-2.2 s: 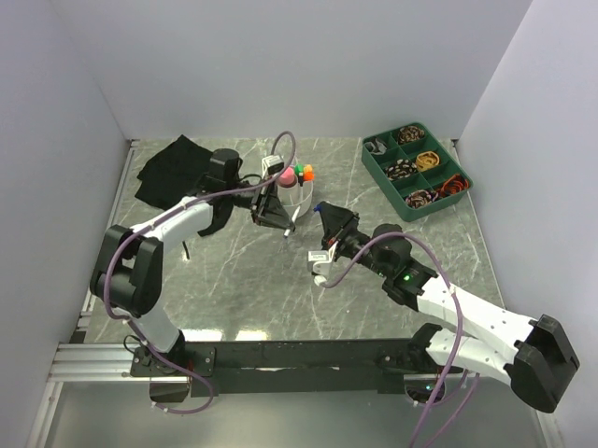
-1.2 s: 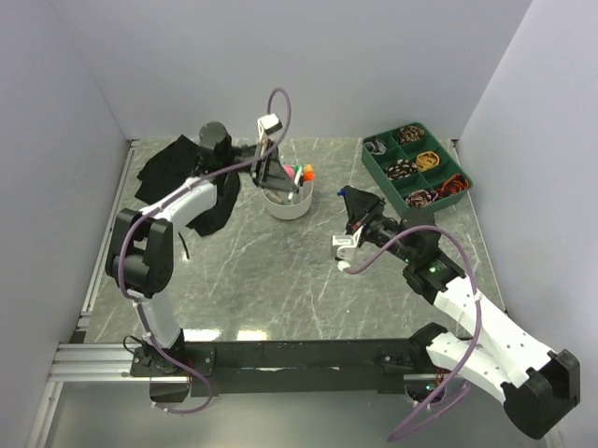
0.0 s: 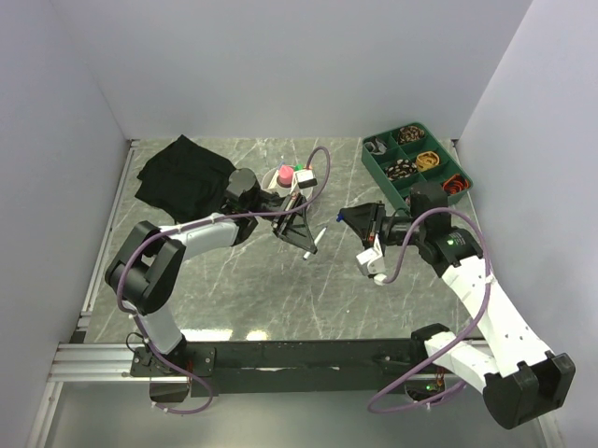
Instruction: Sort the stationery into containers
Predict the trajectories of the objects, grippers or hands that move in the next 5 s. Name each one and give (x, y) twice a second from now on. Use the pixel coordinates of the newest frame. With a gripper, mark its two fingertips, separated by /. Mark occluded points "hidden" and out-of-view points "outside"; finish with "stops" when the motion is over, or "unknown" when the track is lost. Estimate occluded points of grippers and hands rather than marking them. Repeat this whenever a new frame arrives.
blue marker cap: (340, 217) (334, 218) (331, 218) (330, 217) (330, 216) (330, 216) stops
robot's right gripper: (341, 215)/(340, 213) (333, 220)/(332, 217) (330, 215)/(329, 213) (330, 216)/(329, 213) (330, 214)/(329, 212) (329, 215)/(328, 212) (329, 214)/(328, 211) (329, 214)/(328, 212) (327, 220)/(326, 217) (327, 211)/(325, 209) (328, 210)/(327, 208)

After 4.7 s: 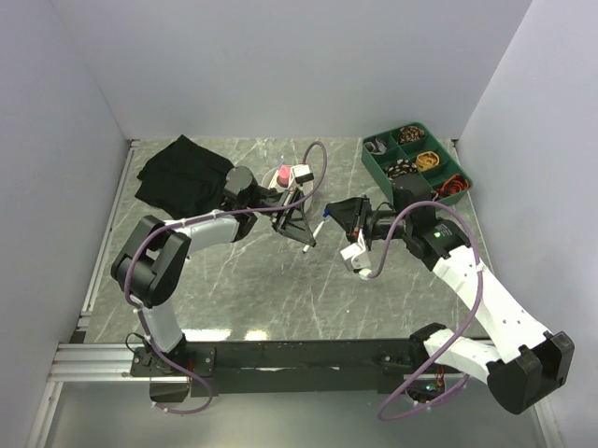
white marker: (314, 235) (314, 235) (314, 234) (315, 235) (318, 233) (326, 223) (328, 219) (328, 214) (326, 204) (324, 164) (318, 134)
blue marker cap: (326, 213) (327, 214) (327, 214) (327, 216) (329, 217) (338, 210) (340, 207) (343, 205) (345, 197) (339, 157) (330, 124)
robot's left gripper: (315, 243)/(315, 243) (314, 243)/(314, 243) (314, 242)/(314, 242) (315, 242)/(315, 242) (317, 237)/(317, 237) (326, 227)/(326, 227) (330, 222)/(330, 222) (328, 206)/(328, 206) (320, 212)/(320, 212) (308, 163)/(308, 163) (312, 143)/(312, 143)
robot's right gripper: (327, 211)/(326, 208) (328, 211)/(327, 209) (328, 212)/(327, 209) (327, 216)/(326, 214) (329, 216)/(328, 214) (339, 211)/(337, 208) (340, 206)/(338, 204) (342, 201)/(340, 199) (314, 240)/(308, 231) (330, 194)/(341, 172) (324, 126)/(331, 119)

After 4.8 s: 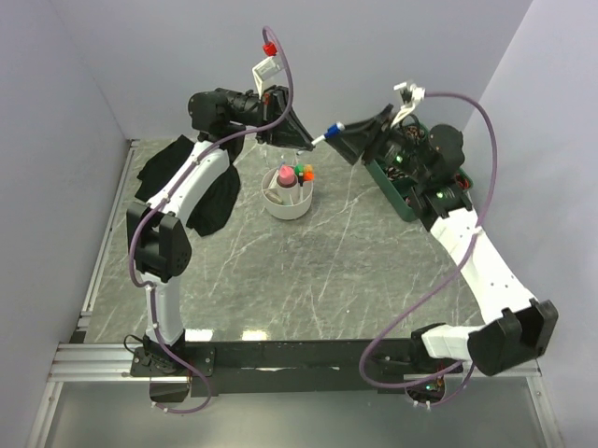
white marker: (322, 137) (309, 127) (308, 127) (309, 129) (309, 131) (307, 137) (303, 163) (301, 185) (301, 191) stops
blue marker cap: (335, 130) (321, 112) (320, 109) (322, 111) (321, 112) (317, 121) (305, 149) (301, 173) hidden hidden (301, 181)
robot's left gripper: (314, 146)/(314, 146) (306, 134)/(306, 134) (307, 135)/(307, 135) (308, 136)/(308, 136) (308, 138)/(308, 138) (286, 143)/(279, 148) (209, 166)/(232, 165) (187, 183)/(214, 180) (185, 183)/(212, 179) (185, 181)/(211, 176) (174, 176)/(203, 171)
robot's right gripper: (325, 135)/(334, 128) (323, 133)/(328, 123) (315, 127)/(322, 118) (308, 121)/(313, 113) (304, 119)/(305, 119) (304, 126)/(305, 124) (293, 162)/(294, 160) (292, 172)/(293, 170) (295, 180)/(297, 178) (297, 182)/(307, 172) (359, 146)/(391, 142)

